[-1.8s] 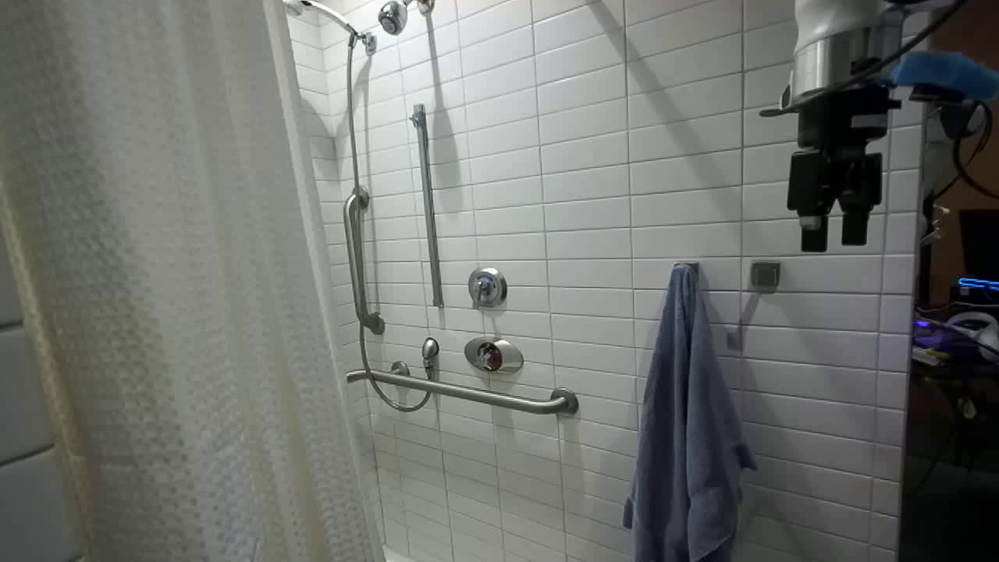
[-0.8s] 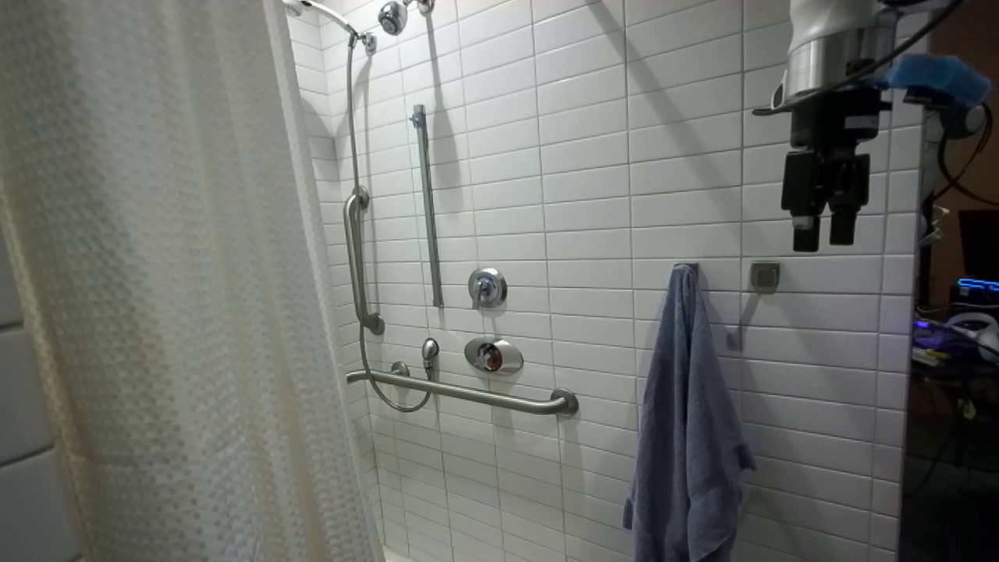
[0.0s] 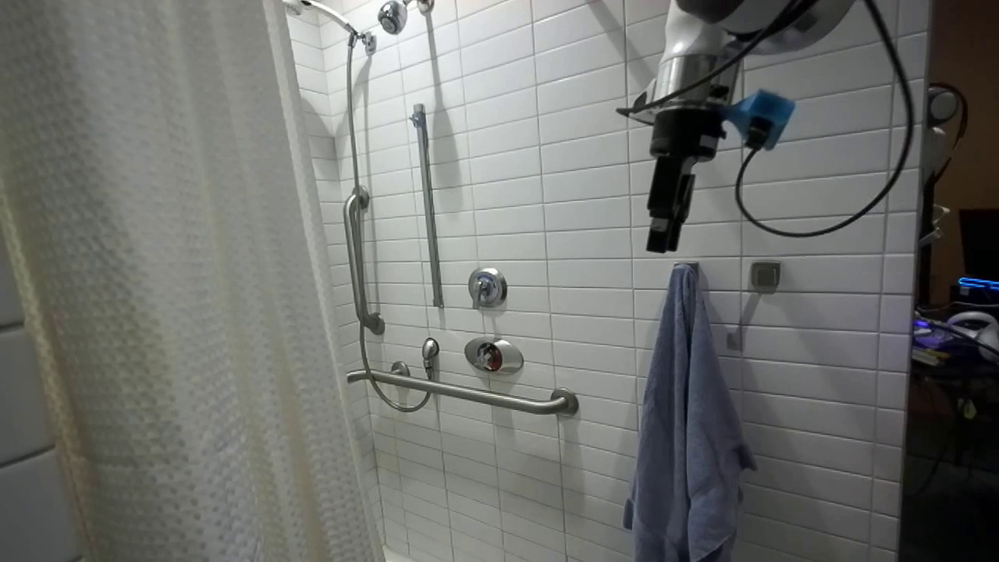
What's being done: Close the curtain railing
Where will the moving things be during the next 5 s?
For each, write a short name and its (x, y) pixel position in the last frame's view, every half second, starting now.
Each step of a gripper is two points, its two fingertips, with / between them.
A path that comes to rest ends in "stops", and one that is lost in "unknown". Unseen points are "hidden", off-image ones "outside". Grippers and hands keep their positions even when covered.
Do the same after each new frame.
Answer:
gripper: (667, 254)/(656, 254) (554, 271)/(545, 267) (527, 285)/(520, 280) (521, 291)/(519, 287) (475, 307)/(492, 310) (431, 301)/(466, 305) (396, 277)/(454, 281) (398, 277)/(459, 279) (398, 280)/(459, 282) (357, 284)/(417, 296) (261, 299)/(322, 319)

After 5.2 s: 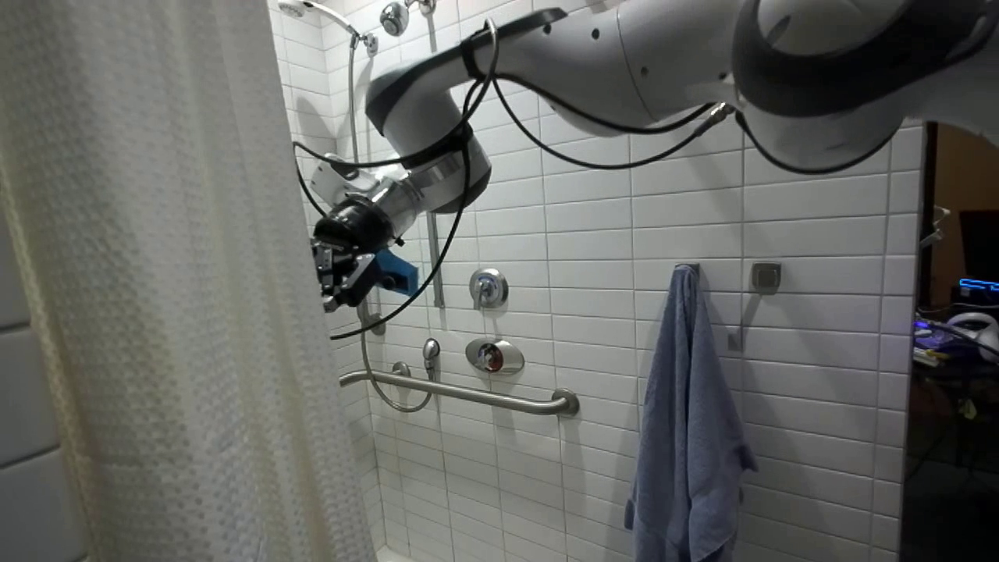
gripper: (236, 304)/(296, 325) (206, 263)/(267, 265) (253, 188)/(310, 164) (244, 213)/(305, 187) (220, 237)/(286, 205) (233, 209)/(292, 159) (222, 180)/(278, 115) (228, 218)/(267, 182) (256, 246)/(259, 243) (274, 253)/(276, 251) (293, 259)/(294, 257)

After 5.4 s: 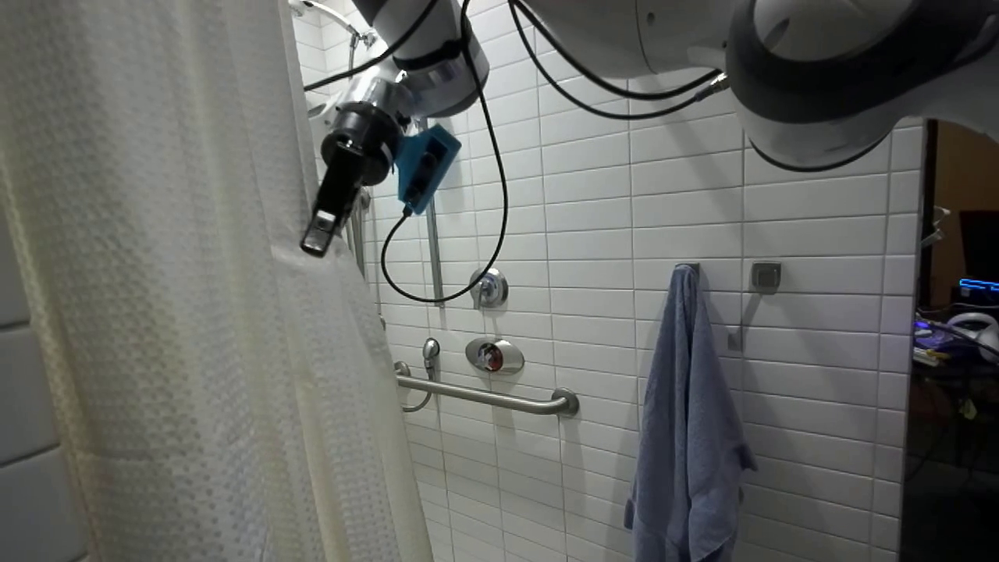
white shower curtain: (197, 284) (216, 284) (235, 284) (233, 284) (233, 284) (233, 284) (241, 284) (260, 283) (269, 283) (277, 283) (285, 283)
gripper: (311, 259)/(312, 258) (359, 248)/(359, 247) (390, 242)/(389, 241) (391, 240)/(390, 240) (391, 240)/(390, 240) (389, 239)/(388, 238) (405, 233)/(404, 233) (436, 229)/(435, 228) (456, 226)/(455, 226) (471, 223)/(470, 222) (483, 218)/(482, 218)

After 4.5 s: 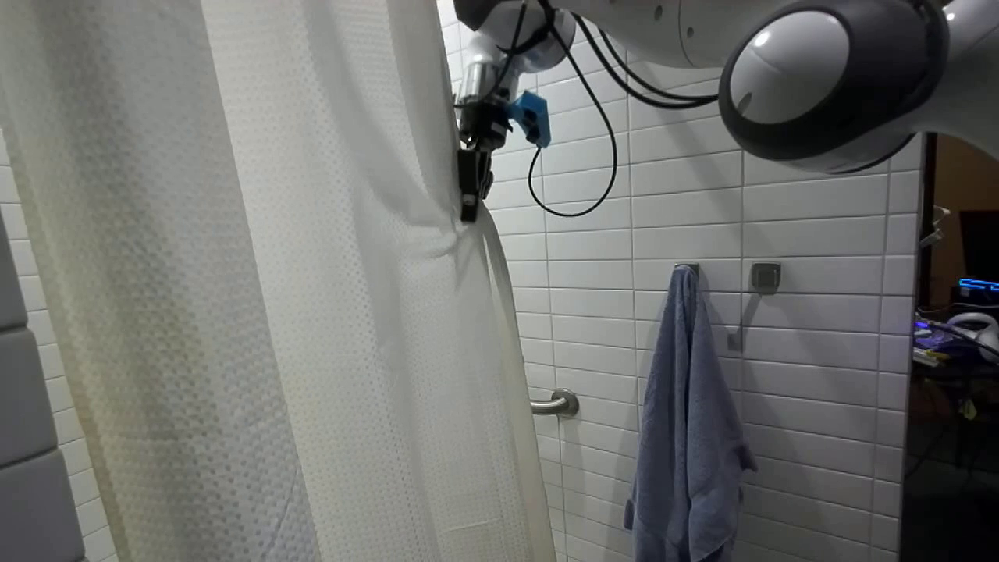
white shower curtain: (276, 283) (285, 283) (294, 283) (313, 281) (327, 280) stops
gripper: (470, 223)/(469, 223) (482, 219)/(482, 218) (493, 213)/(493, 213) (509, 201)/(508, 201) (519, 193)/(518, 192) (519, 193)/(519, 193) (520, 193)/(520, 193) (521, 193)/(520, 193) (521, 193)/(520, 193) (520, 193)/(520, 193) (532, 200)/(532, 200)

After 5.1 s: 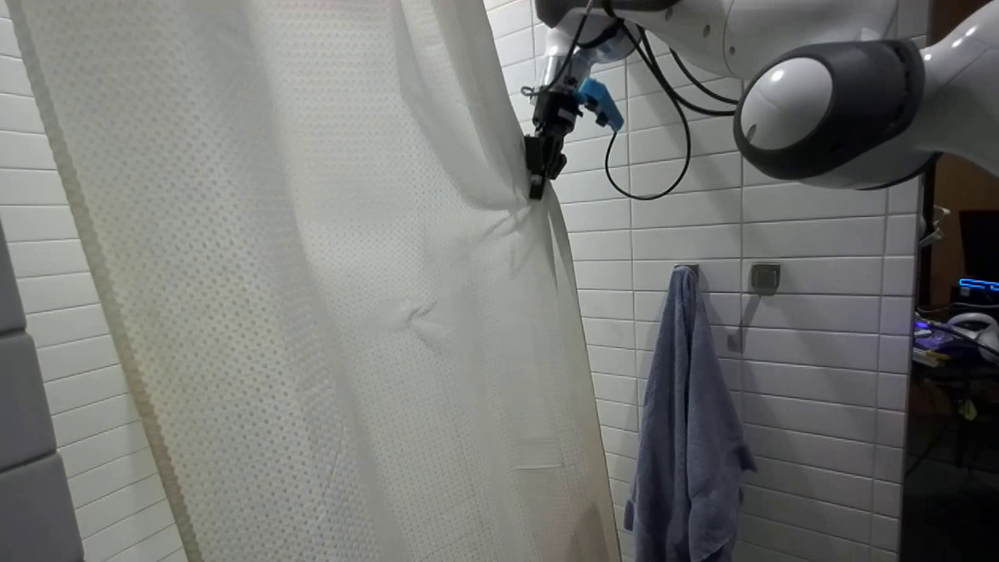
white shower curtain: (328, 279) (374, 278) (407, 276) (419, 276) (426, 276) (364, 271) (361, 265) (365, 267) (361, 272) (364, 273) (369, 273)
gripper: (537, 200)/(536, 200) (561, 199)/(561, 199) (573, 201)/(572, 201) (578, 203)/(577, 203) (581, 202)/(577, 201) (589, 199)/(571, 195) (598, 195)/(570, 187) (593, 196)/(566, 183) (605, 179)/(577, 161) (639, 179)/(610, 155) (650, 172)/(620, 143)

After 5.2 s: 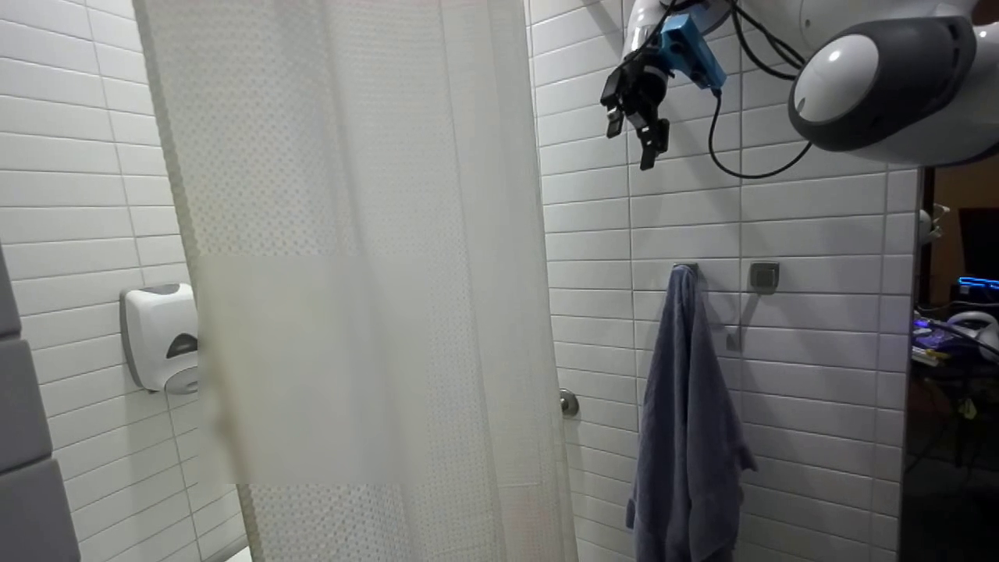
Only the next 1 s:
gripper: (647, 169)/(616, 139) (620, 165)/(586, 132) (587, 161)/(553, 124)

